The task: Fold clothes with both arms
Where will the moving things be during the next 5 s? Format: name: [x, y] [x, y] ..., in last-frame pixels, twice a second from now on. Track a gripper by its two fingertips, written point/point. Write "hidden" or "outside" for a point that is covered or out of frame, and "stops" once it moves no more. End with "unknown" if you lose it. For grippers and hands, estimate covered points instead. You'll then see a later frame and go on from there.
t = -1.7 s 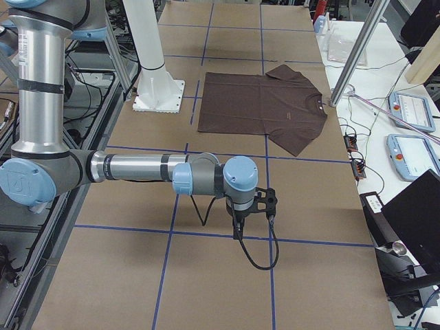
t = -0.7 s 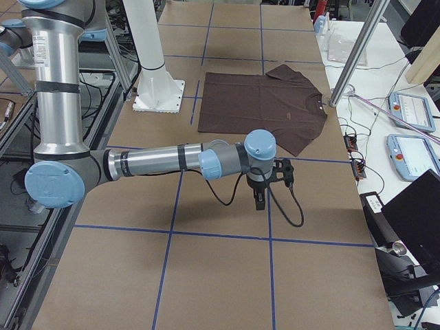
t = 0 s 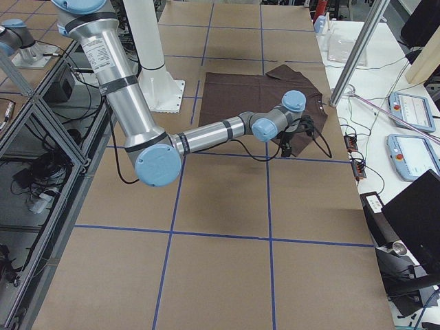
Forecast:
robot's left gripper: outside/[265, 5] [271, 3]/[266, 9] [271, 3]/[266, 9] [271, 3]/[266, 9] [272, 2]/[267, 9] [272, 2]/[267, 9] [272, 2]/[267, 9] [272, 2]/[267, 8] [273, 1]/[268, 7] [275, 0]/[270, 7] [277, 12]/[276, 17]
robot's right gripper: [279, 139]/[284, 155] [295, 137]/[299, 153] [295, 139]/[299, 154] [295, 142]/[299, 156] [293, 146]/[297, 159] [294, 150]/[295, 156] [297, 146]/[298, 146] [303, 121]/[303, 121] [297, 104]/[297, 104] [295, 101]/[297, 106] [288, 96]/[291, 110]

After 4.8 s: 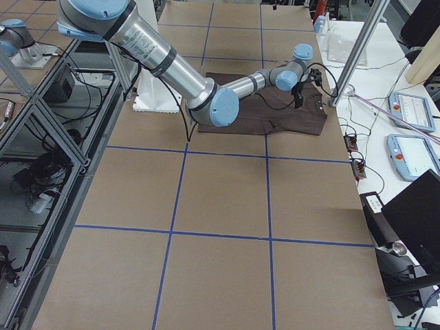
robot's left gripper: [277, 5]/[274, 11] [277, 26]/[277, 31] [283, 45]/[284, 51] [286, 55]/[288, 62] [285, 59]/[287, 67] [283, 62]/[285, 69] [284, 63]/[286, 69] [286, 66]/[287, 68] [294, 69]/[294, 69] [296, 78]/[296, 78] [288, 89]/[289, 89]
robot's right gripper: [293, 96]/[296, 108] [277, 98]/[278, 111] [262, 101]/[262, 115] [259, 102]/[260, 116] [259, 102]/[262, 116] [259, 102]/[262, 116] stops

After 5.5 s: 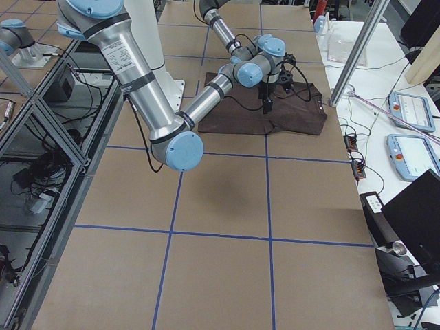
robot's left gripper: [286, 91]/[288, 93] [284, 81]/[288, 87] [264, 59]/[265, 65] [247, 39]/[247, 43] [246, 37]/[246, 41] [246, 37]/[246, 41] [246, 37]/[246, 41] [246, 37]/[246, 41] [246, 37]/[246, 41] [243, 39]/[243, 43] [221, 57]/[224, 62]
robot's right gripper: [260, 99]/[264, 113] [258, 98]/[262, 112] [243, 98]/[244, 112] [218, 110]/[216, 124] [206, 119]/[202, 132] [202, 122]/[198, 135] [201, 123]/[197, 135] [201, 126]/[198, 134] [200, 129]/[200, 129] [201, 126]/[201, 126] [205, 118]/[205, 119]

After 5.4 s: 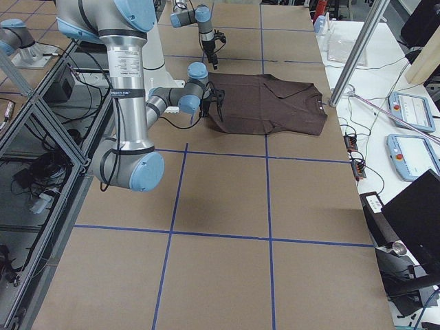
dark brown T-shirt: [263, 105] [263, 105] [263, 105] [262, 105] [257, 102] [252, 99] [247, 97] [245, 96] [248, 96] [257, 97] [261, 97]
robot's left gripper: [211, 63]/[215, 70] [206, 69]/[210, 75] [206, 70]/[210, 76] [207, 72]/[209, 75] [209, 74]/[209, 74] [207, 64]/[207, 64] [187, 55]/[187, 55] [192, 49]/[192, 49] [219, 46]/[219, 46] [248, 51]/[248, 51] [266, 58]/[266, 58]
robot's right gripper: [207, 116]/[207, 116] [208, 113]/[208, 113] [209, 112]/[209, 112] [209, 112]/[209, 112] [209, 112]/[209, 112] [206, 106]/[206, 106] [188, 94]/[188, 95] [196, 95]/[196, 95] [230, 98]/[230, 98] [259, 106]/[259, 106] [281, 113]/[281, 113]

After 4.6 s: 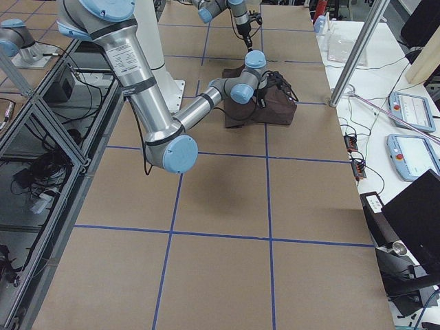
dark brown T-shirt: [258, 97] [262, 97] [264, 98] [265, 98] [265, 99] [265, 99] [265, 99] [265, 99] [265, 99] [262, 101] [244, 111]
robot's left gripper: [251, 52]/[251, 52] [268, 58]/[268, 58] [273, 59]/[273, 59] [277, 62]/[277, 62] [279, 55]/[283, 60] [278, 50]/[284, 57] [276, 47]/[282, 53] [275, 46]/[282, 52] [275, 46]/[282, 52] [275, 45]/[281, 51] [272, 47]/[278, 53]
robot's right gripper: [262, 107]/[263, 107] [283, 113]/[283, 113] [290, 114]/[290, 114] [293, 112]/[293, 112] [291, 109]/[293, 115] [269, 106]/[270, 120] [249, 113]/[248, 127] [244, 116]/[243, 129] [243, 121]/[243, 127] [242, 124]/[242, 124] [216, 129]/[216, 129]

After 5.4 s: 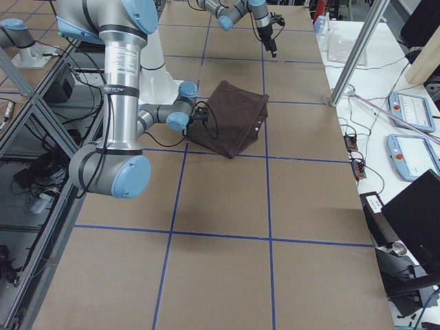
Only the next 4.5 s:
dark brown T-shirt: [230, 118] [226, 120] [222, 121] [221, 122] [221, 122] [221, 122] [221, 122] [221, 121] [230, 114] [239, 107]
robot's left gripper: [268, 51]/[274, 57] [263, 55]/[268, 61] [233, 69]/[239, 75] [211, 81]/[217, 87] [216, 80]/[222, 86] [218, 82]/[223, 87] [219, 83]/[223, 88] [221, 85]/[222, 86] [229, 81]/[230, 81] [250, 73]/[250, 73]
robot's right gripper: [185, 134]/[185, 134] [175, 126]/[175, 132] [198, 105]/[197, 120] [213, 94]/[212, 111] stops

